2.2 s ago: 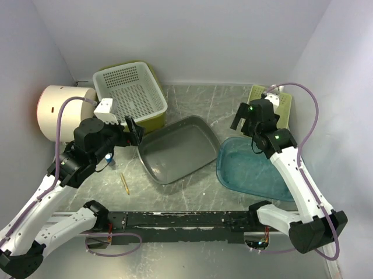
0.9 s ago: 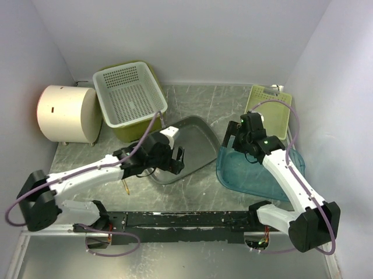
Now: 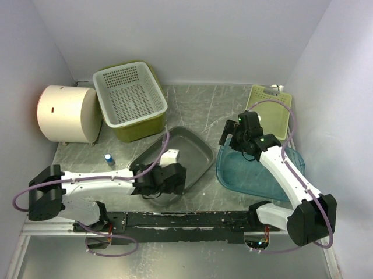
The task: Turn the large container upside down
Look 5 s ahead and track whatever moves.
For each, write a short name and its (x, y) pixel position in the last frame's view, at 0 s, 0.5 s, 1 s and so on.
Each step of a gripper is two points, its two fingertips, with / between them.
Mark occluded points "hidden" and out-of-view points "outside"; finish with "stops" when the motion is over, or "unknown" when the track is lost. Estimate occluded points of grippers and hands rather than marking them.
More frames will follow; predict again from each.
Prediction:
small light green perforated basket: (268, 112) (268, 112) (268, 112) (267, 113) (266, 117) (255, 109) (222, 97) (216, 107) (231, 107) (239, 112) (245, 116)
robot's left gripper: (163, 183)/(183, 186) (161, 157)/(179, 157) (130, 172)/(149, 168) (141, 155)/(161, 155) (155, 152)/(174, 155) (153, 159)/(172, 163) (156, 152)/(175, 156) (158, 152)/(176, 156) (158, 153)/(176, 157) (158, 153)/(176, 157) (148, 152)/(168, 154)
robot's right gripper: (221, 141)/(240, 148) (226, 139)/(246, 147) (226, 141)/(246, 149) (229, 125)/(248, 133) (241, 106)/(255, 111) (242, 111)/(243, 112) (218, 94)/(219, 94) (219, 102)/(219, 102) (247, 102)/(249, 107) (263, 106)/(274, 119) (194, 110)/(210, 113)

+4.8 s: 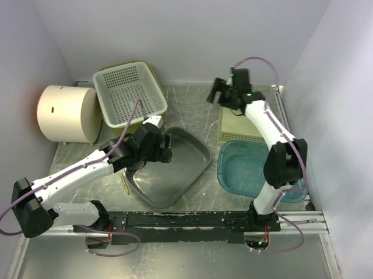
translucent teal tub: (262, 171) (262, 171) (262, 171) (262, 172) (264, 174) (271, 172) (258, 161) (227, 120) (210, 119) (218, 112) (232, 119)
small light green perforated basket: (243, 117) (249, 116) (267, 115) stops
robot's left gripper: (152, 152)/(171, 154) (147, 154)/(167, 155) (149, 153)/(168, 154) (150, 154)/(170, 156) (150, 157)/(169, 159) (154, 157)/(173, 160) (155, 154)/(174, 158) (155, 153)/(174, 157) (155, 153)/(174, 157) (162, 162)/(180, 166) (149, 180)/(168, 182)
robot's right gripper: (209, 100)/(225, 105) (210, 119)/(226, 123) (216, 105)/(234, 110) (240, 132)/(254, 148) (242, 142)/(254, 158) (249, 150)/(250, 152) (241, 138)/(242, 140) (215, 111)/(216, 113) (201, 115)/(202, 117) (199, 115)/(200, 116) (223, 121)/(224, 122)

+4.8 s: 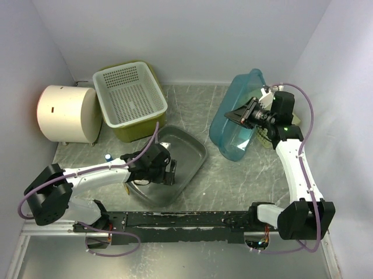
dark gray tub: (166, 166) (163, 169) (152, 173) (150, 174) (147, 176) (144, 177) (144, 177) (142, 178) stops
translucent teal tub: (238, 115) (220, 126) (208, 130) (217, 135) (224, 132) (222, 148) (222, 149) (208, 136) (198, 127) (198, 126) (198, 121)
yellow pencil: (125, 184) (122, 185) (107, 189) (92, 191) (84, 192) stops
robot's left gripper: (156, 178)/(174, 181) (134, 185)/(153, 183) (122, 175)/(141, 168) (123, 167)/(142, 161) (128, 159)/(148, 155) (135, 156)/(155, 153) (144, 155)/(163, 154) (148, 155)/(166, 156) (150, 154)/(168, 155) (149, 148)/(168, 147) (147, 147)/(166, 145)
robot's right gripper: (226, 115)/(227, 116) (216, 127)/(216, 128) (207, 132)/(207, 133) (224, 136)/(224, 137) (233, 143)/(233, 145) (240, 154)/(247, 164) (239, 156)/(248, 168) (209, 125)/(222, 132) (219, 126)/(233, 133) (183, 151)/(198, 156) (213, 119)/(226, 128)

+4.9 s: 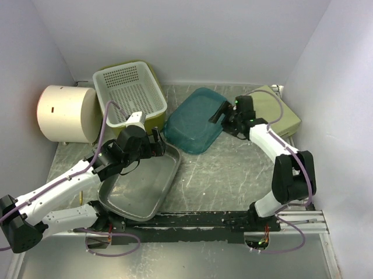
dark gray tub: (140, 178) (140, 178) (140, 178) (140, 178) (140, 178) (140, 178) (140, 178) (140, 178) (141, 178) (146, 179) (162, 173)
translucent teal tub: (198, 121) (198, 121) (198, 121) (198, 121) (198, 121) (200, 118) (202, 114) (203, 110) (204, 108) stops
small light green perforated basket: (267, 115) (267, 115) (263, 112) stops
robot's left gripper: (147, 146)/(166, 144) (151, 149)/(170, 150) (155, 153)/(173, 154) (155, 154)/(173, 155) (147, 148)/(166, 146) (130, 148)/(149, 143) (136, 153)/(156, 151) (142, 159)/(161, 160) (162, 179)/(179, 187) (170, 189)/(180, 195) (207, 180)/(208, 181)
robot's right gripper: (209, 121)/(222, 129) (261, 124)/(273, 138) (257, 123)/(267, 137) (232, 115)/(243, 124) (188, 130)/(202, 134) (161, 135)/(173, 138) (192, 124)/(205, 129) (186, 134)/(199, 137) (215, 118)/(229, 124) (237, 131)/(254, 138) (243, 113)/(260, 121)

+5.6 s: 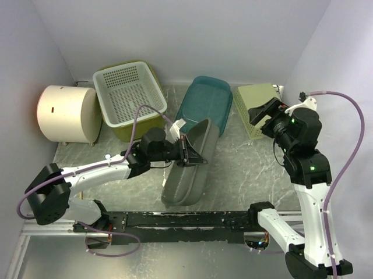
dark gray tub: (190, 162) (183, 161) (172, 159) (168, 159) (167, 158) (167, 158) (176, 159) (193, 161) (207, 159) (204, 160) (201, 163)
robot's left gripper: (207, 163)/(207, 162) (189, 152)/(189, 152) (168, 148)/(169, 147) (156, 154)/(162, 150) (153, 152)/(159, 149) (159, 149)/(163, 147) (175, 153)/(177, 151) (204, 159)/(204, 158) (214, 155)/(214, 155) (196, 155)/(196, 154) (182, 162)/(191, 157)
robot's right gripper: (251, 109)/(267, 119) (248, 110)/(264, 120) (243, 110)/(259, 119) (239, 111)/(254, 121) (236, 109)/(251, 118) stops

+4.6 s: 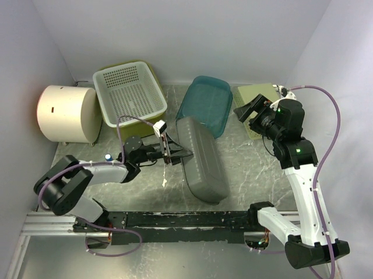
dark gray tub: (202, 160) (200, 164) (198, 175) (205, 174) (240, 171) (240, 171) (240, 171) (244, 170) (255, 167) (262, 166) (266, 167)
robot's left gripper: (192, 158)/(192, 153) (177, 161)/(188, 158) (158, 171)/(174, 170) (174, 176)/(189, 174) (208, 170)/(222, 172) (195, 173)/(209, 175) (196, 181)/(210, 184) (207, 179)/(219, 181) (230, 167)/(241, 170) (219, 156)/(231, 158) (239, 178)/(249, 182)
robot's right gripper: (236, 110)/(250, 119) (236, 110)/(250, 119) (236, 112)/(250, 121) (233, 116)/(248, 124) (238, 121)/(255, 130) (256, 124)/(268, 138) (248, 111)/(258, 124) (245, 106)/(254, 118) (250, 99)/(262, 112) (254, 102)/(266, 115) (255, 101)/(269, 114)

